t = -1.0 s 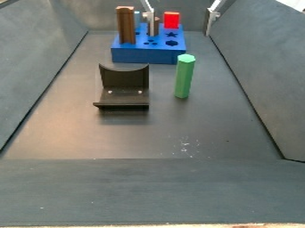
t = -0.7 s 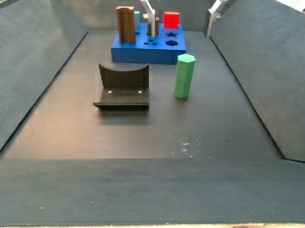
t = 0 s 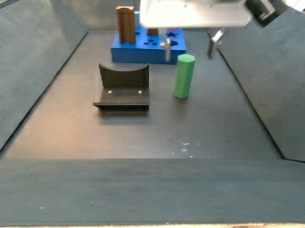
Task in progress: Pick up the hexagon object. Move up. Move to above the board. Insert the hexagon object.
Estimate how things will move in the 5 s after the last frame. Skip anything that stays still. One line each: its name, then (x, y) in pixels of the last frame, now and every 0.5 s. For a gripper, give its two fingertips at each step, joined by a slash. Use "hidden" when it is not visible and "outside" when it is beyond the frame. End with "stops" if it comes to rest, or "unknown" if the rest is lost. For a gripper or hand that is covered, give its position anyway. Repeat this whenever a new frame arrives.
green hexagonal prism: (184, 76) (184, 76) (185, 76) (185, 74) (183, 74) (185, 58) (199, 35) (211, 19) (223, 3) hidden hidden
gripper: (168, 61)/(204, 60) (167, 74)/(200, 74) (178, 78)/(193, 78) (177, 76)/(191, 76) (175, 75)/(189, 75) (177, 57)/(193, 58) (190, 36)/(208, 35) (202, 6)/(222, 5) outside outside outside

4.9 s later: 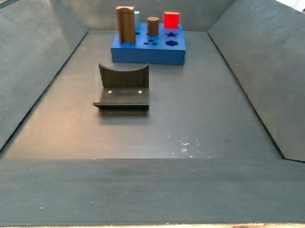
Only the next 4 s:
green hexagonal prism: hidden hidden hidden (164, 0) (166, 8) (170, 20) (171, 28) (172, 33) (172, 37)
gripper: outside outside outside outside (163, 13)/(176, 13) (164, 26)/(176, 26) (169, 27)/(181, 27) (167, 28)/(179, 28) (166, 40)/(178, 40)

